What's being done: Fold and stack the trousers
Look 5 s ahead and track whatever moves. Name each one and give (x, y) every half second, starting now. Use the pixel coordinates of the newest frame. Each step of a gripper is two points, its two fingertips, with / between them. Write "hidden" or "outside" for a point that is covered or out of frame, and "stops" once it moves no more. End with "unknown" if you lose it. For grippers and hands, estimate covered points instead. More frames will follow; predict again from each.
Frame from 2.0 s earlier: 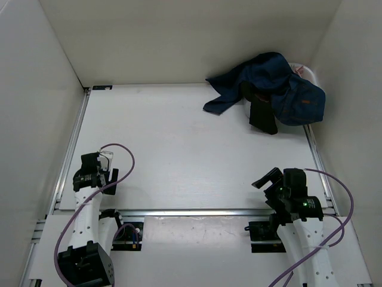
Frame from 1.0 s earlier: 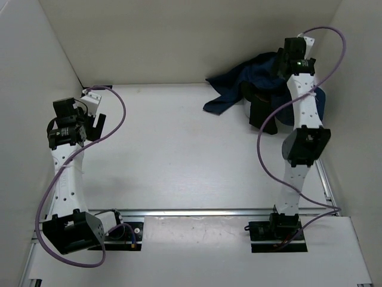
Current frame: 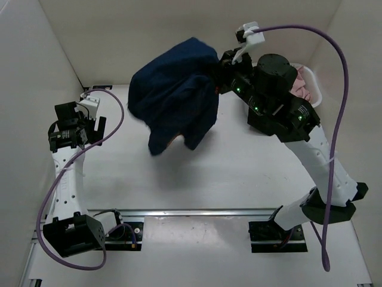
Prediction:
dark blue jeans: (175, 93) (180, 158) (181, 172) (182, 172) (187, 137) (194, 146) (197, 158) (198, 158) (197, 157) (182, 129) (184, 158)
robot's left gripper: (76, 132)/(98, 136) (75, 133)/(96, 140) (114, 166)/(126, 178) (113, 180)/(123, 192) (111, 157)/(111, 157) (92, 135)/(92, 135) (100, 177)/(100, 177) (99, 180)/(99, 180) (96, 178)/(96, 178) (80, 128)/(80, 128) (84, 172)/(92, 178)
robot's right gripper: (205, 66)/(205, 66) (220, 127)/(238, 131) (230, 164)/(250, 166) (241, 174)/(261, 180) (249, 141)/(249, 141) (264, 161)/(270, 164) (259, 154)/(277, 168) (237, 142)/(253, 152) (246, 155)/(246, 155) (251, 92)/(251, 92) (259, 172)/(266, 178)

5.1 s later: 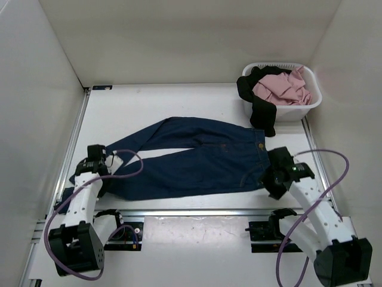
dark blue jeans: (184, 164) (183, 164) (185, 158) (186, 153) (189, 153) (195, 156) (196, 157) (196, 162) (195, 172) (192, 176) (192, 176)
robot's left gripper: (83, 182)/(96, 193) (72, 189)/(90, 199) (79, 214)/(83, 216) (60, 154)/(60, 154) (73, 165)/(77, 167) (83, 139)/(93, 141) (95, 153)/(100, 153) (85, 148)/(85, 148) (80, 174)/(80, 174) (73, 189)/(83, 190) (66, 181)/(81, 184)
robot's right gripper: (259, 184)/(269, 194) (263, 178)/(278, 194) (269, 183)/(276, 192) (280, 169)/(280, 169) (289, 168)/(289, 168) (288, 181)/(288, 181) (289, 182)/(289, 182) (291, 181)/(291, 181) (291, 186)/(291, 186) (287, 188)/(290, 195) (279, 153)/(290, 162)

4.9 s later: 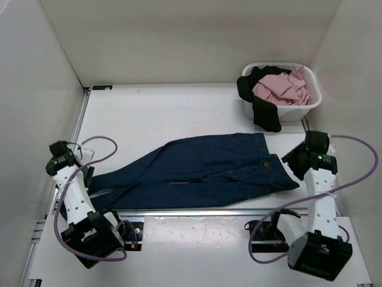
dark blue jeans: (192, 176) (192, 176) (196, 170) (192, 169) (191, 169) (191, 170) (189, 165) (194, 163) (191, 165) (197, 152) (196, 150)
robot's left gripper: (68, 190)/(83, 193) (87, 191)/(93, 194) (86, 142)/(87, 142) (67, 162)/(85, 166) (83, 220)/(100, 225) (84, 222)/(90, 224) (65, 172)/(65, 172) (89, 189)/(101, 197) (94, 212)/(94, 212) (90, 155)/(91, 155) (83, 160)/(94, 166)
robot's right gripper: (285, 161)/(295, 172) (261, 160)/(270, 166) (269, 170)/(269, 170) (269, 152)/(281, 161) (266, 179)/(279, 192) (269, 184)/(274, 189) (276, 162)/(276, 162) (277, 157)/(277, 157) (277, 161)/(277, 161) (274, 161)/(274, 161) (273, 157)/(273, 157)

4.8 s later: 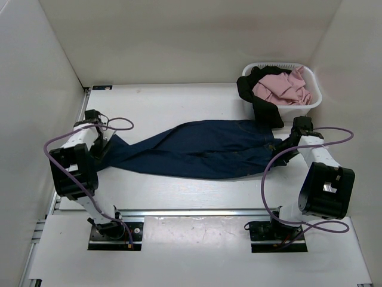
dark blue jeans: (197, 150) (195, 150) (194, 151) (189, 152) (190, 160) (196, 167) (198, 169) (197, 169) (197, 170) (194, 166) (192, 163)
robot's left gripper: (85, 157)/(96, 163) (80, 172)/(92, 178) (83, 176)/(83, 176) (65, 172)/(66, 172) (71, 205)/(72, 205) (70, 206)/(70, 206) (67, 203)/(67, 203) (61, 206)/(68, 208) (46, 173)/(58, 176) (78, 192)/(88, 195) (78, 170)/(89, 173)
robot's right gripper: (273, 157)/(273, 157) (273, 158)/(273, 158) (273, 158)/(273, 158) (275, 157)/(275, 157) (277, 185)/(279, 188) (285, 171)/(290, 179) (260, 169)/(260, 169) (237, 191)/(237, 191) (239, 187)/(239, 187) (230, 172)/(230, 172) (233, 143)/(233, 143)

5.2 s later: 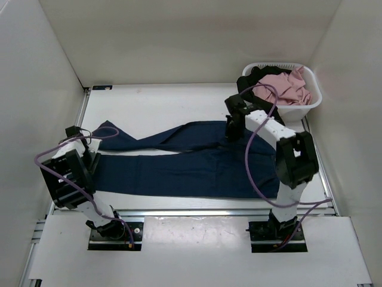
dark blue jeans: (192, 163) (192, 163) (192, 165) (192, 166) (193, 166) (193, 172) (192, 178) stops
robot's left gripper: (79, 174)/(91, 177) (78, 188)/(90, 189) (72, 197)/(86, 199) (82, 137)/(98, 143) (105, 147)/(108, 148) (97, 145)/(97, 145) (97, 152)/(97, 152) (99, 157)/(100, 158) (85, 137)/(96, 140) (77, 166)/(92, 164) (88, 164)/(88, 164)
robot's right gripper: (229, 141)/(229, 141) (243, 175)/(243, 175) (250, 186)/(250, 186) (256, 144)/(266, 151) (263, 150)/(270, 157) (266, 169)/(266, 169) (268, 161)/(277, 169) (267, 145)/(275, 152) (270, 148)/(270, 148) stops

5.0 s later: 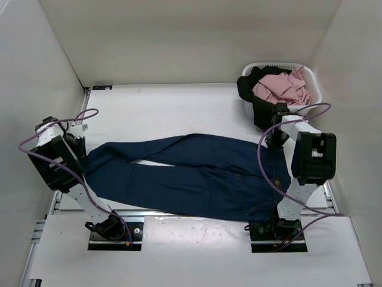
dark blue jeans: (192, 176) (187, 176) (186, 175) (186, 175) (186, 175) (186, 175) (186, 182) (182, 188) stops
robot's left gripper: (88, 164)/(88, 164) (74, 150)/(74, 150) (79, 148)/(89, 147) (75, 169)/(88, 167) (78, 166)/(90, 164) (85, 165)/(85, 165) (61, 161)/(61, 161) (59, 187)/(60, 187) (56, 187)/(56, 187) (52, 188)/(57, 187) (57, 183)/(68, 182)
robot's right gripper: (272, 150)/(272, 150) (275, 148)/(275, 148) (275, 149)/(275, 149) (274, 149)/(274, 149) (274, 149)/(274, 149) (274, 149)/(274, 149) (282, 148)/(282, 148) (279, 197)/(279, 197) (278, 191)/(282, 197) (270, 189)/(274, 193) (264, 196)/(265, 196)

